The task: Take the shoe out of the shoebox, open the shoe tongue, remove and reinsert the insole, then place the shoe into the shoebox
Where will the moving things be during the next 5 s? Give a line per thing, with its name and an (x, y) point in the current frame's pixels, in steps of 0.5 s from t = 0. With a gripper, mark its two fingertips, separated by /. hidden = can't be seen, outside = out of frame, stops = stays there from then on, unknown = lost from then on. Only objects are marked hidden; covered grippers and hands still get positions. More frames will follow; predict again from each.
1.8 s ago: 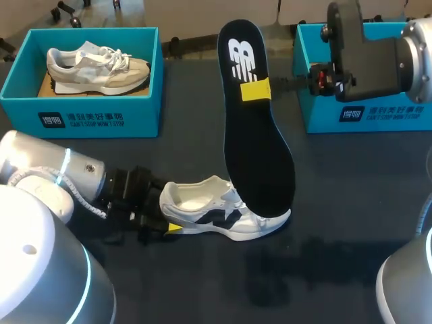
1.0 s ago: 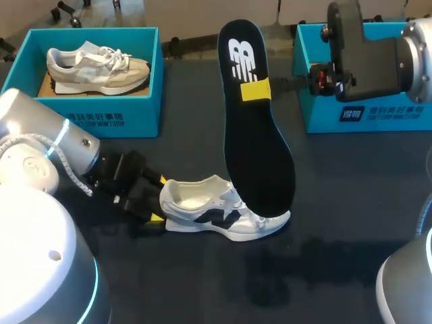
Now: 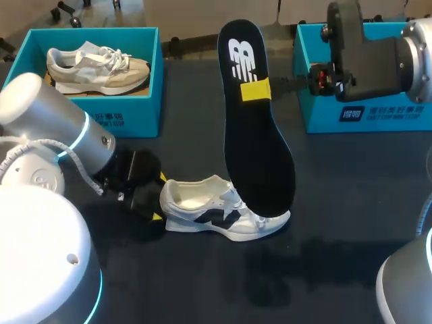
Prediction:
robot's left gripper: (164, 186)/(159, 218) (166, 178)/(161, 210) (171, 176)/(166, 209) (173, 172)/(168, 206) (176, 171)/(172, 204) (189, 165)/(186, 197) (207, 161)/(205, 193) (214, 170)/(212, 198) (215, 182)/(214, 198) (212, 179)/(210, 195) (210, 191)/(209, 193)

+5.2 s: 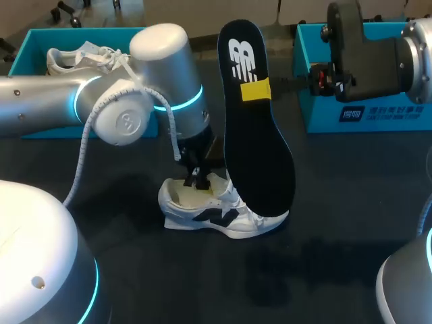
white sneaker with black logo: (223, 207) (215, 198) (212, 190) (212, 191) (213, 193) (220, 197) (230, 204) (234, 207) stops
black and blue insole: (254, 122) (254, 122) (254, 122) (254, 122) (254, 122) (254, 122) (254, 122) (254, 122) (254, 122) (255, 121) (266, 119)
robot's left gripper: (209, 191)/(209, 193) (211, 180)/(209, 181) (212, 167)/(210, 168) (209, 172)/(207, 173) (215, 171)/(213, 172) (232, 174)/(230, 174) (240, 186)/(238, 186) (245, 191)/(240, 191) (269, 177)/(238, 179) (277, 157)/(240, 164) (267, 134)/(230, 148)
robot's right gripper: (242, 94)/(242, 94) (242, 94)/(242, 94) (242, 94)/(242, 94) (242, 94)/(242, 94) (242, 94)/(242, 94) (242, 94)/(242, 94) (242, 94)/(242, 94) (242, 94)/(242, 94) (242, 94)/(242, 94) (242, 94)/(242, 94) (249, 83)/(249, 83)

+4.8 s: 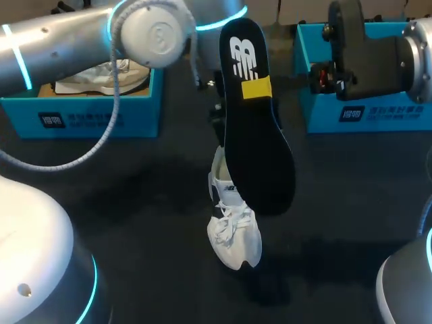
black and blue insole: (255, 121) (283, 116) (317, 117) (334, 114) (332, 108) (330, 100) (329, 91) (328, 82) (320, 82) (302, 82) (289, 78)
robot's left gripper: (273, 143)/(236, 155) (259, 118)/(223, 137) (250, 110)/(216, 133) (251, 107)/(218, 132) (244, 91)/(219, 122) (240, 71)/(221, 106) (237, 75)/(220, 110) (239, 51)/(227, 87) (240, 60)/(230, 96) (250, 61)/(243, 96) (254, 61)/(250, 96)
robot's right gripper: (242, 92)/(243, 92) (270, 76)/(270, 77) (313, 79)/(313, 80) (333, 75)/(333, 75) (328, 67)/(328, 68) (328, 67)/(328, 68) (328, 67)/(328, 68) (332, 46)/(331, 47) (320, 44)/(319, 45) (300, 46)/(300, 48) (284, 43)/(284, 44)

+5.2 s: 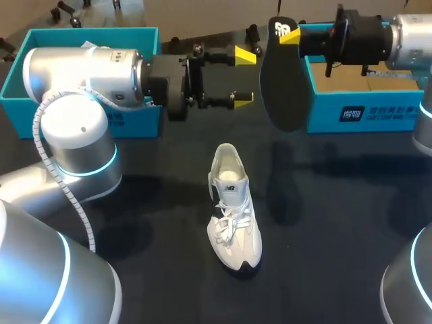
black and blue insole: (285, 76) (275, 76) (270, 80) (268, 79) (265, 79) (259, 79) (256, 78) (255, 79) (255, 79) (254, 79) (251, 80)
robot's left gripper: (255, 62)/(253, 96) (263, 64)/(261, 96) (266, 72)/(265, 86) (271, 80)/(271, 84) (269, 79)/(269, 82) (260, 78)/(260, 80) (259, 77)/(259, 79) (259, 78)/(259, 80) (258, 79)/(258, 81) stops
robot's right gripper: (280, 42)/(279, 43) (269, 43)/(269, 44) (263, 47)/(263, 48) (261, 48)/(261, 49) (261, 41)/(260, 58) (274, 42)/(272, 76) (292, 50)/(289, 85) (293, 54)/(288, 87) (293, 53)/(289, 85) (293, 53)/(289, 85) (295, 64)/(292, 96)

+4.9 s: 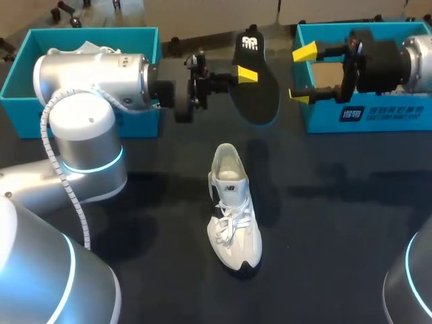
black and blue insole: (254, 80) (241, 81) (229, 83) (228, 86) (227, 81) (227, 77) (227, 79) (229, 90) (231, 101) (232, 111) (235, 115)
robot's left gripper: (257, 79)/(257, 81) (244, 79)/(244, 81) (232, 81)/(233, 83) (231, 81)/(231, 84) (230, 77)/(229, 80) (230, 67)/(230, 70) (233, 72)/(233, 73) (233, 72)/(233, 72) (236, 83)/(236, 81) (235, 93)/(235, 92) (238, 96)/(238, 94)
robot's right gripper: (293, 61)/(290, 93) (307, 72)/(304, 104) (320, 76)/(317, 109) (321, 78)/(318, 110) (321, 78)/(318, 110) (321, 78)/(318, 110) (321, 77)/(318, 110) (321, 77)/(318, 110) (321, 77)/(318, 110) (321, 77)/(318, 110) (307, 76)/(312, 108)

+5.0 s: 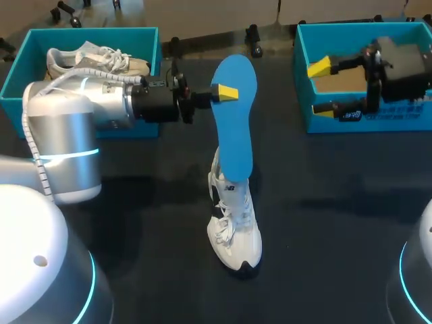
robot's right gripper: (307, 76)/(312, 108) (284, 65)/(301, 96) (268, 63)/(296, 90) (258, 61)/(294, 83) (242, 63)/(283, 75) (219, 61)/(266, 66) (217, 65)/(265, 65) (215, 64)/(264, 64) (221, 65)/(270, 65) (234, 68)/(281, 72) (255, 80)/(300, 86)

